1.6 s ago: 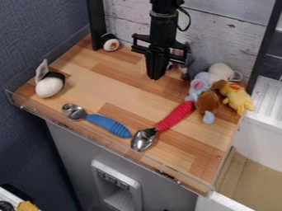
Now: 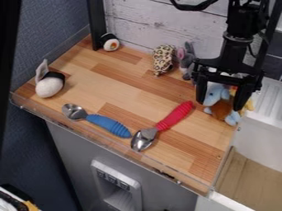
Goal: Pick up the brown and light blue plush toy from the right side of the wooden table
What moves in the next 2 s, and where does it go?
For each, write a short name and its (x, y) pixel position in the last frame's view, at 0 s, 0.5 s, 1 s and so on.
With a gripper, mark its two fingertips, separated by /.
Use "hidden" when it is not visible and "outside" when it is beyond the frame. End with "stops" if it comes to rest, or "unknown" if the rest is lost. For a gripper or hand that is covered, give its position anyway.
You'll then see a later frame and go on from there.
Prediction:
black robot gripper: (200, 103)/(237, 110) (201, 112)/(236, 117) (200, 119)/(234, 123) (206, 121)/(228, 123) (215, 119)/(224, 120)

